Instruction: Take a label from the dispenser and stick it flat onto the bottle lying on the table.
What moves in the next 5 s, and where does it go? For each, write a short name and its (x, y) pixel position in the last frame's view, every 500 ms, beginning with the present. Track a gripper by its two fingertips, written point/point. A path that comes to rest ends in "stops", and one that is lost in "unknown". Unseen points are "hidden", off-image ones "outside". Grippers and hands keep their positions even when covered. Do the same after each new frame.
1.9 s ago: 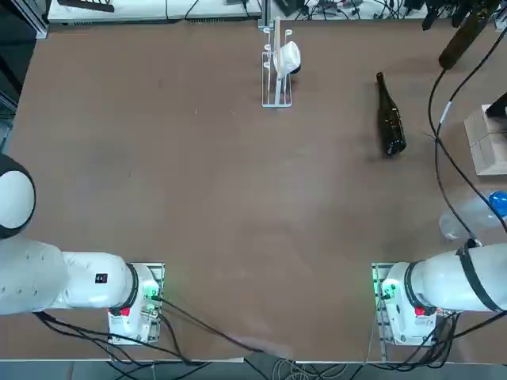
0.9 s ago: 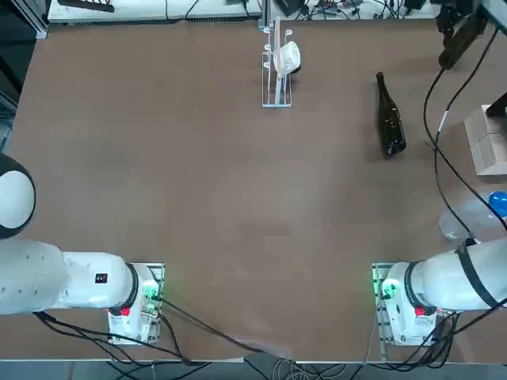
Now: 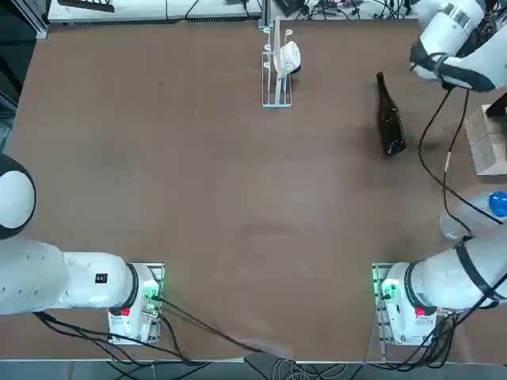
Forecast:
right gripper: (455, 79)/(464, 74) (458, 95)/(467, 91) (461, 111)/(471, 107) (464, 121)/(473, 116) (467, 123)/(475, 118) (468, 123)/(474, 119) (469, 123)/(474, 120) stops

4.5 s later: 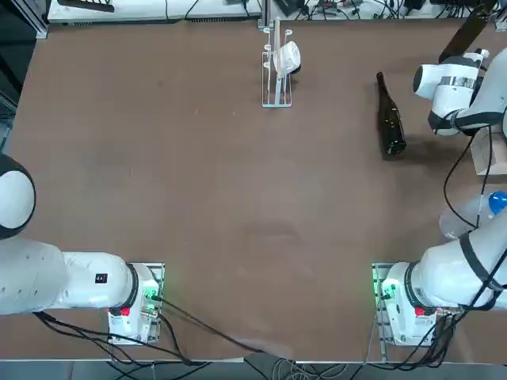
small white printed label: hidden hidden hidden hidden hidden hidden hidden hidden (421, 98) (413, 107) (408, 113)
right gripper: (471, 123)/(472, 122) (472, 122)/(473, 120) (475, 116)/(476, 115) (471, 113)/(472, 111) (470, 108)/(471, 107) (472, 101)/(474, 100) (461, 95)/(463, 93) (439, 91)/(441, 90) (422, 91)/(424, 91) (409, 101)/(412, 100) (404, 107)/(407, 106)

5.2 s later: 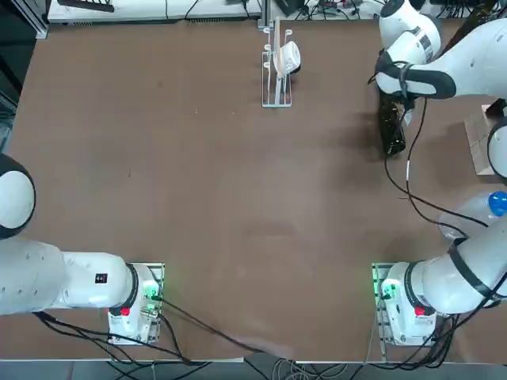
small white printed label: (406, 116) (404, 118) (402, 119) (401, 120) (401, 120) (400, 120) (400, 120) (399, 120) (398, 119) (396, 118) (394, 116)
right gripper: (403, 109)/(406, 108) (401, 112)/(404, 111) (400, 113)/(402, 112) (399, 113)/(401, 112) (398, 113)/(401, 112) (398, 113)/(400, 112) (397, 113)/(400, 112) (397, 113)/(399, 112) (396, 113)/(398, 112) (394, 112)/(396, 111) (391, 112)/(394, 111)

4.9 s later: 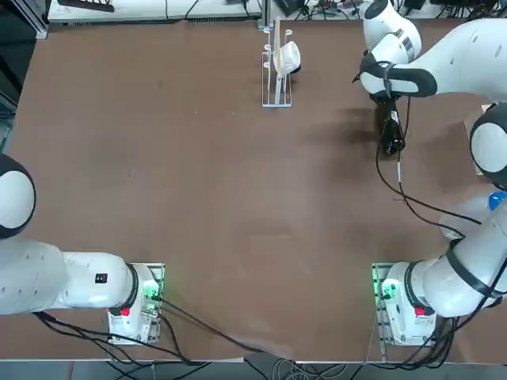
right gripper: (391, 112)/(394, 111) (391, 112)/(393, 111) (387, 113)/(396, 109) (383, 115)/(398, 108) (381, 115)/(397, 109) (380, 116)/(396, 110) (380, 117)/(395, 111) (380, 118)/(393, 112) (381, 118)/(388, 114) (381, 118)/(385, 116) (381, 119)/(384, 118)

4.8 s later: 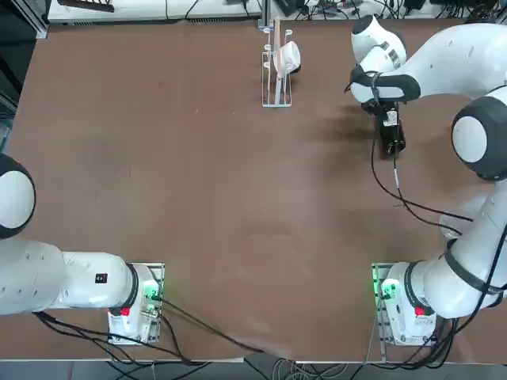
right gripper: (381, 119)/(384, 117) (380, 120)/(383, 118) (379, 121)/(382, 119) (379, 121)/(382, 120) (379, 121)/(382, 120) (376, 123)/(379, 121) (373, 121)/(376, 120) (368, 116)/(371, 114) (365, 113)/(368, 111) (369, 115)/(373, 113) (375, 117)/(378, 116)

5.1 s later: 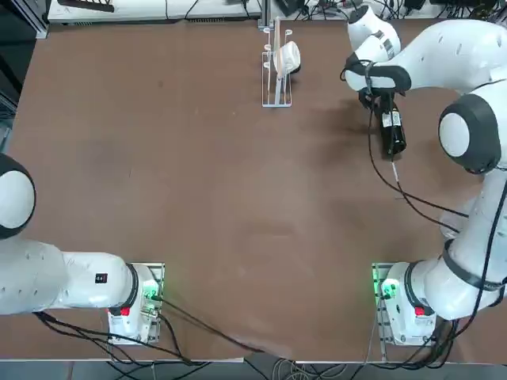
right gripper: (376, 118)/(379, 116) (376, 121)/(379, 120) (373, 122)/(376, 120) (370, 125)/(373, 123) (367, 120)/(370, 119) (362, 119)/(365, 117) (371, 122)/(374, 121) (378, 127)/(381, 126) (381, 131)/(384, 129) (378, 132)/(381, 130) (375, 134)/(378, 132)

